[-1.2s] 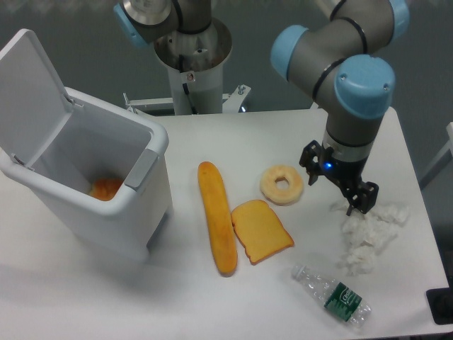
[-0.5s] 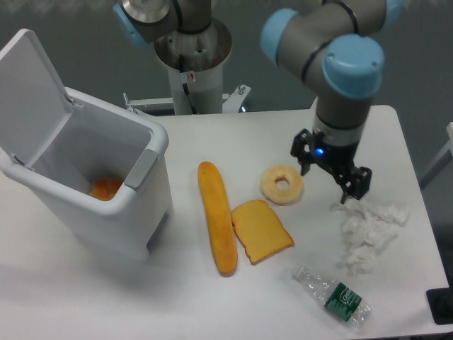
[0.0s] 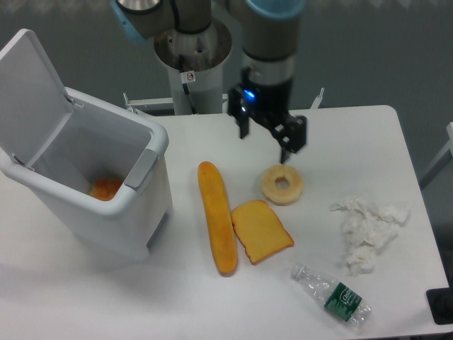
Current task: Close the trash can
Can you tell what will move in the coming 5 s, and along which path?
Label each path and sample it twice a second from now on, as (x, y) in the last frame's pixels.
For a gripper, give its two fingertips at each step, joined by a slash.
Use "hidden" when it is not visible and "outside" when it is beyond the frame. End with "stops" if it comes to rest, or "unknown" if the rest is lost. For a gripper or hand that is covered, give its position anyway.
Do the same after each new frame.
white trash can lid: (28, 98) (28, 98) (28, 98) (28, 98) (28, 98) (27, 101) (31, 104) (47, 112) (65, 127) (76, 138) (81, 143)
gripper: (297, 170)/(261, 146) (211, 111)/(175, 91) (150, 92)/(113, 72) (102, 80)/(70, 55) (86, 79)/(52, 51) (77, 84)/(37, 56) (81, 97)/(36, 71) (110, 97)/(62, 74) (140, 121)/(91, 101) (166, 149)/(118, 131) (172, 166)/(125, 148)

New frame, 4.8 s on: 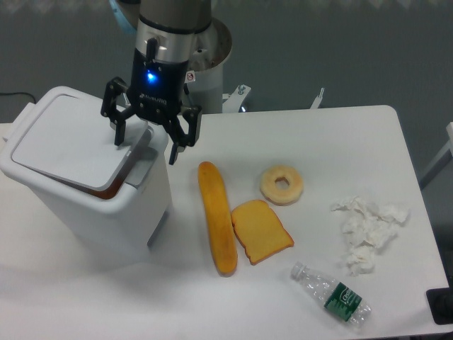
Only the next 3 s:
gripper: (170, 157)/(122, 140) (177, 171)/(130, 154) (182, 173)/(135, 157) (182, 174)/(135, 158) (183, 168)/(134, 152) (311, 148)/(257, 141) (405, 151)/(358, 142)

